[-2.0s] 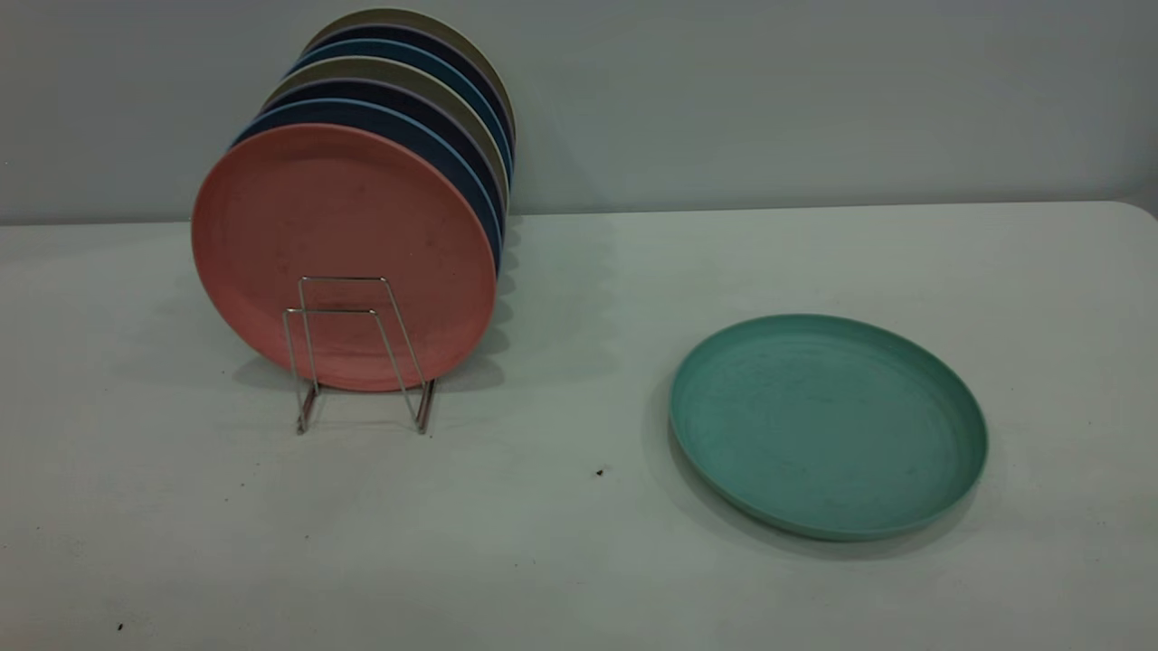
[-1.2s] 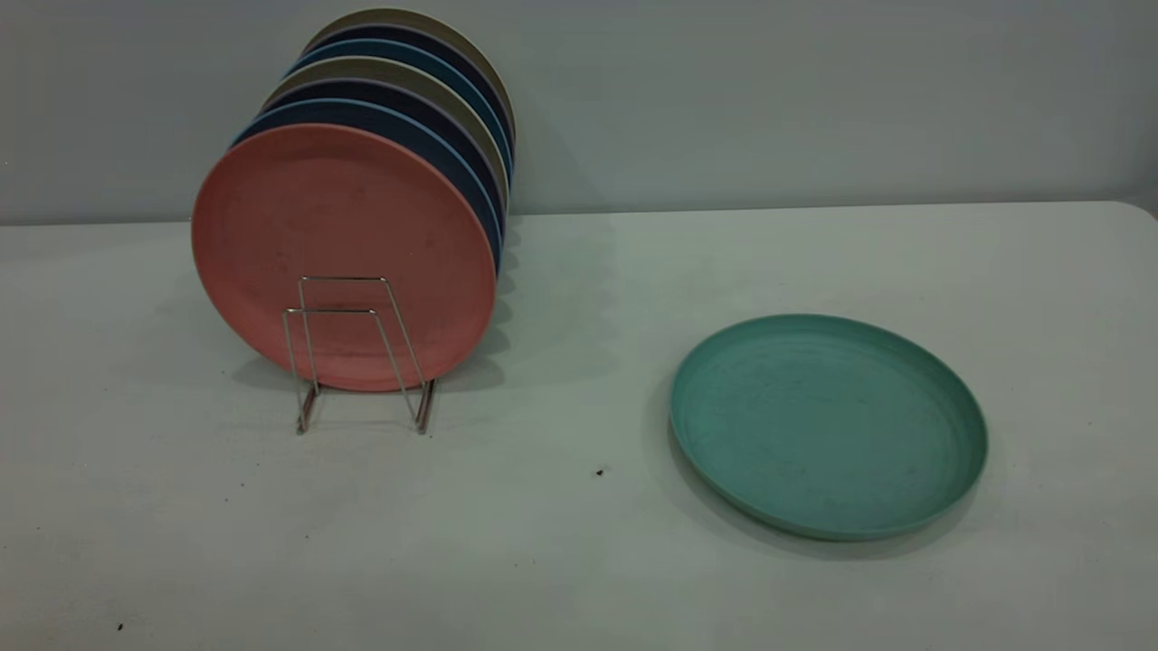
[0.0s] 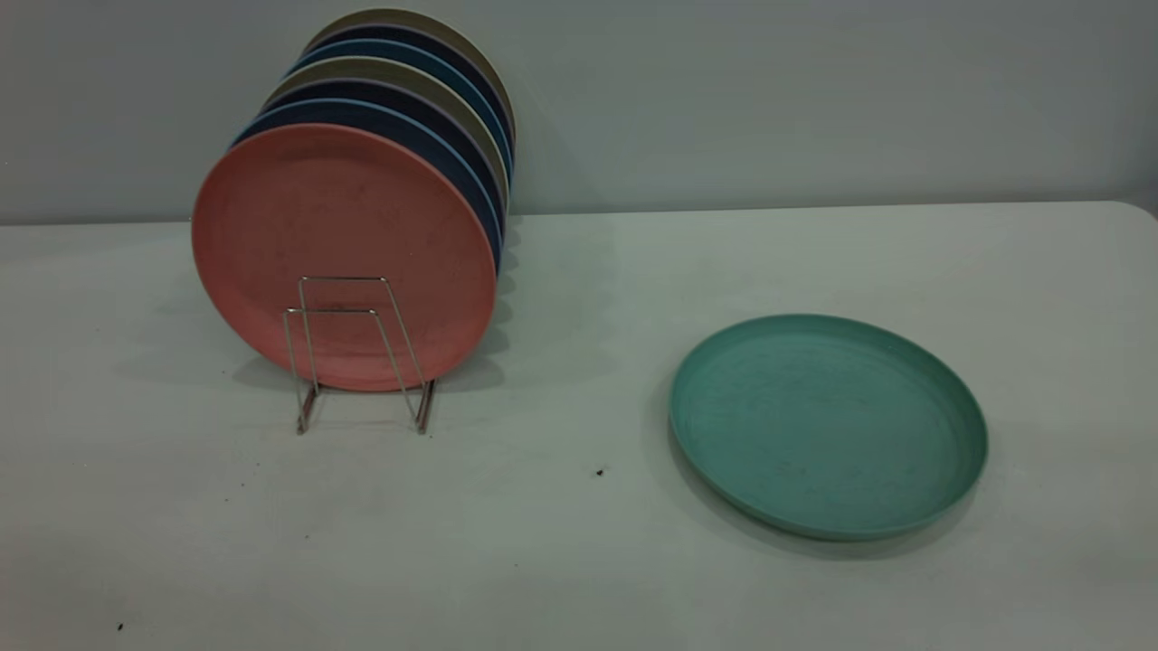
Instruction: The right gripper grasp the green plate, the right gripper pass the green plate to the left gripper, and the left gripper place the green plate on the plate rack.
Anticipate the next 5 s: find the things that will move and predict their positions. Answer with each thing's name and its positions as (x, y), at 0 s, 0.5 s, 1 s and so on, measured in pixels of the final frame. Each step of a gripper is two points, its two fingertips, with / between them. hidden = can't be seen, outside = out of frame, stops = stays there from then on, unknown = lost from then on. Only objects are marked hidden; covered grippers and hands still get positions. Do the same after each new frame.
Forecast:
green plate: (829, 425) (829, 425) (829, 425) (829, 425) (829, 425) (791, 393) (742, 350) (685, 323) (658, 331) (516, 287) (296, 208)
robot's left gripper: outside outside (146, 141)/(219, 132) (464, 256)/(529, 247) (485, 277)/(550, 270) (487, 279)/(552, 271) (509, 323)/(574, 307) (525, 290)/(560, 278) (537, 286)/(547, 283) (509, 282)/(517, 283) (231, 28)/(237, 38)
robot's right gripper: outside outside (1021, 303)/(1092, 326) (1021, 359)/(1076, 397) (965, 408)/(1009, 449) (916, 432)/(934, 448) (862, 392)/(863, 394) (793, 344)/(794, 345) (760, 357)/(767, 364) (888, 57)/(911, 117) outside/(1135, 10)

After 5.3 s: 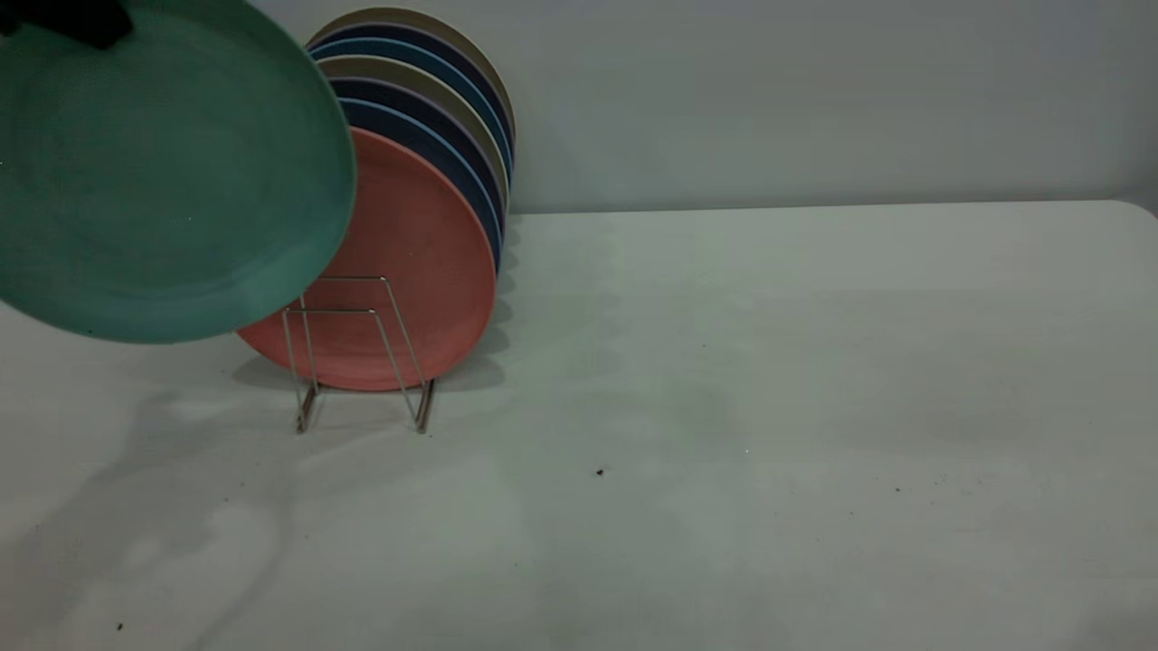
green plate: (156, 157) (166, 98) (263, 116) (278, 143) (290, 188) (305, 238) (323, 278) (327, 288) stops
robot's left gripper: (114, 9)/(117, 19) outside outside (286, 15)/(284, 27) (304, 82)/(301, 92) (307, 81)/(301, 108) (300, 79)/(295, 132) (229, 63)/(228, 109) outside outside outside

